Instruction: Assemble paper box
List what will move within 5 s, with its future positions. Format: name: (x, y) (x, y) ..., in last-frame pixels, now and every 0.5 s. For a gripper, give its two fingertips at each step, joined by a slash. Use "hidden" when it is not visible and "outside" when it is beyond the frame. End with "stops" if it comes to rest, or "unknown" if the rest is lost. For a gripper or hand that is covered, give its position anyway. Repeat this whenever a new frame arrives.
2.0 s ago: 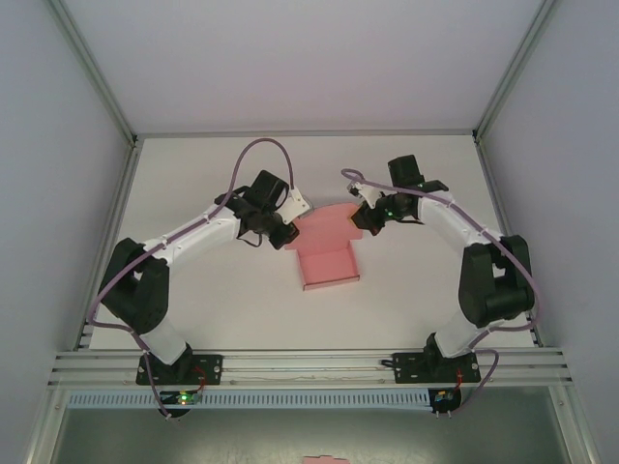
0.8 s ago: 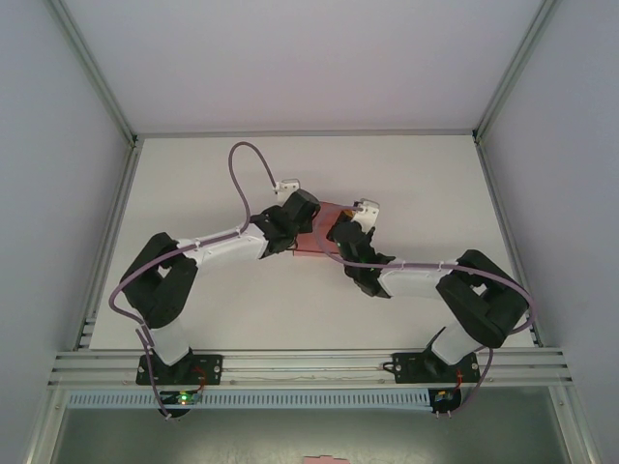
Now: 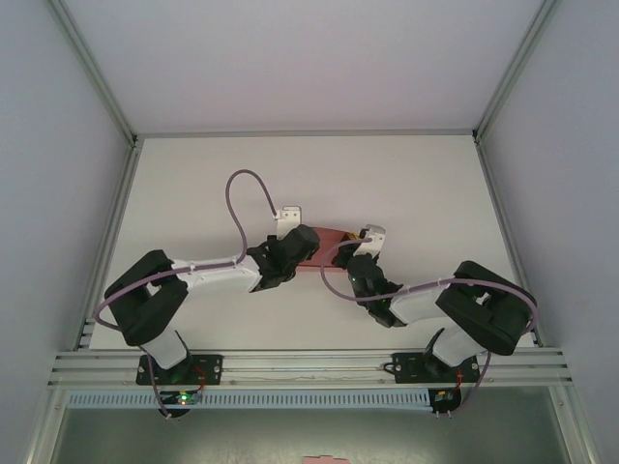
robot's left gripper: (297, 232)/(298, 232) (284, 249)/(310, 251) (266, 235)/(300, 236) (278, 237)/(307, 231) (286, 246)/(303, 241) (295, 243)/(301, 241) (289, 247)/(292, 246) (289, 247)/(291, 246) (288, 230)/(314, 237) (313, 240)/(327, 277) (319, 242)/(324, 271)
robot's right gripper: (348, 233)/(348, 233) (353, 240)/(353, 240) (352, 242)/(352, 242) (348, 246)/(348, 246) (333, 270)/(357, 260) (357, 256)/(387, 251) (336, 241)/(360, 243) (321, 242)/(334, 247) (335, 233)/(341, 237) (350, 235)/(355, 244) (346, 240)/(348, 251)

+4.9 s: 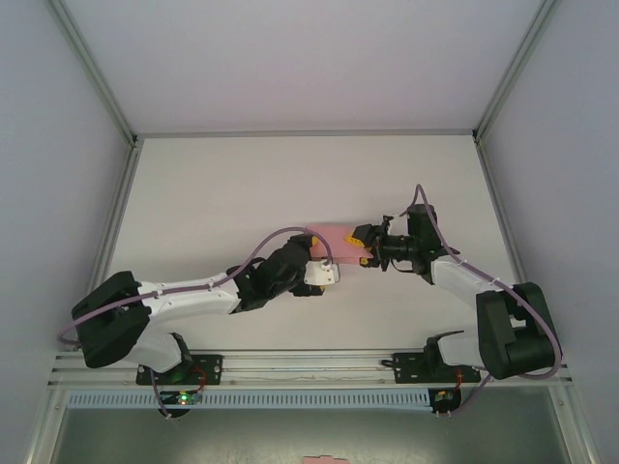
pink paper box: (337, 245) (327, 246) (319, 250) (318, 263) (318, 267) (319, 266) (320, 265) (321, 264) (322, 262) (323, 258) (324, 256)
robot's left gripper: (318, 242)/(324, 276) (322, 248)/(325, 262) (304, 246)/(308, 259) (306, 263)/(309, 275) (310, 262)/(312, 273) (312, 260)/(314, 271) (311, 260)/(313, 272) (311, 260)/(313, 272) (311, 259)/(313, 271) (311, 257)/(312, 269) (312, 254)/(314, 266)
robot's right gripper: (346, 237)/(348, 248) (346, 235)/(354, 263) (386, 211)/(407, 214) (342, 248)/(358, 239) (350, 252)/(352, 251) (350, 251)/(360, 249) (356, 248)/(367, 246) (355, 252)/(362, 250) (356, 253)/(356, 253) (351, 248)/(351, 248) (350, 239)/(351, 239)

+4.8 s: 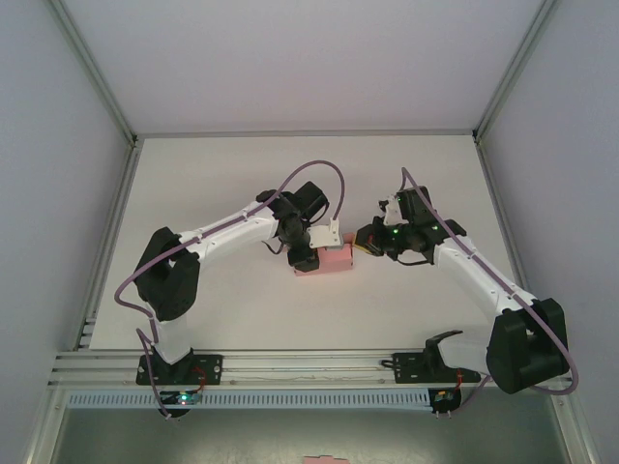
pink paper box: (324, 255) (324, 257) (323, 259) (321, 261) (319, 263) (318, 273) (314, 266) (311, 258) (311, 258) (310, 254) (307, 255)
robot's left gripper: (313, 255)/(315, 267) (314, 252)/(316, 264) (314, 255)/(315, 268) (311, 256)/(312, 269) (311, 257)/(312, 270) (316, 248)/(321, 270) (285, 240)/(302, 268) (268, 245)/(282, 258) (277, 244)/(285, 251) (284, 243)/(284, 243) (281, 245)/(281, 245)
robot's right gripper: (352, 240)/(352, 240) (352, 237)/(352, 237) (353, 248)/(353, 248) (347, 254)/(347, 254) (347, 259)/(347, 259) (347, 261)/(347, 261) (345, 253)/(345, 253) (342, 249)/(342, 248) (341, 248)/(342, 248) stops

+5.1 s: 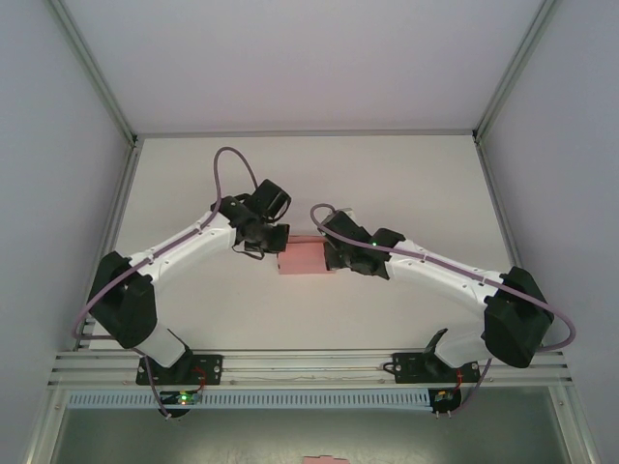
pink paper box: (307, 255) (305, 254) (307, 257) (310, 259) (313, 262) (313, 264) (313, 265) (313, 265) (314, 268) (314, 272) (313, 274)
robot's left gripper: (280, 245)/(280, 245) (279, 245)/(279, 245) (280, 244)/(281, 244) (285, 245)/(286, 245) (286, 246)/(287, 246) (278, 255)/(294, 261) (260, 248)/(293, 245) (271, 254)/(291, 242) (286, 249)/(291, 244) (283, 257)/(287, 255) (267, 256)/(283, 246)
robot's right gripper: (336, 249)/(336, 249) (333, 248)/(333, 248) (334, 248)/(334, 248) (326, 234)/(350, 231) (325, 239)/(344, 242) (330, 244)/(344, 248) (330, 244)/(343, 249) (331, 245)/(343, 249) (333, 249)/(344, 253) (336, 258)/(345, 261) (335, 260)/(343, 262)

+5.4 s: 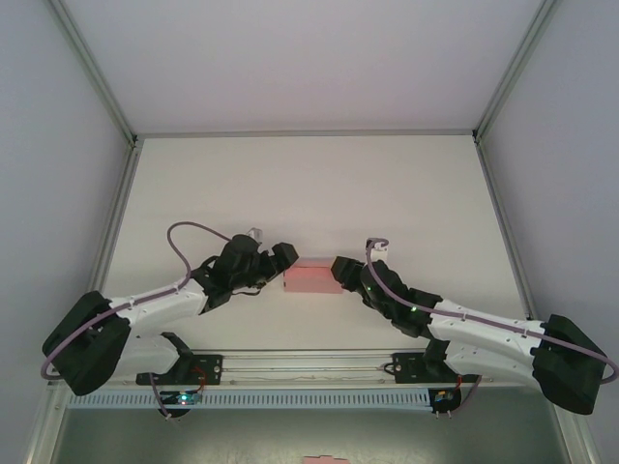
robot's left gripper: (280, 268)/(298, 254) (283, 272)/(299, 259) (282, 266)/(296, 255) (275, 265)/(291, 255) (277, 266)/(288, 258) (279, 266)/(289, 259) (279, 268)/(288, 263) (279, 266)/(288, 261) (277, 262)/(286, 259) (282, 258)/(294, 258) (267, 233)/(298, 231)
robot's right gripper: (336, 261)/(344, 264) (334, 262)/(341, 264) (329, 261)/(338, 263) (324, 262)/(332, 263) (321, 260)/(333, 260) (327, 262)/(341, 262) (332, 265)/(344, 266) (337, 270)/(338, 271) (335, 266)/(335, 266) (337, 265)/(341, 264) (329, 239)/(347, 238)

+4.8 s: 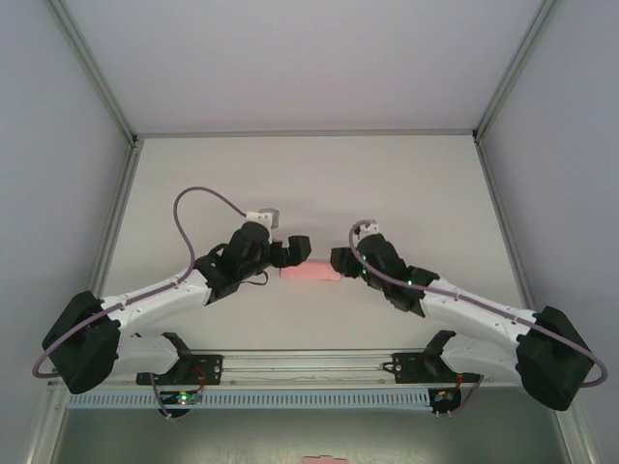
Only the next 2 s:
pink paper box: (310, 271) (310, 294) stops
robot's left gripper: (279, 241)/(308, 240) (219, 231)/(253, 222) (159, 236)/(193, 226) (181, 222)/(214, 218) (184, 218)/(216, 216)
robot's right gripper: (334, 249)/(348, 249) (350, 225)/(382, 225) (397, 230)/(431, 226) (399, 217)/(431, 211) (402, 205)/(435, 203)

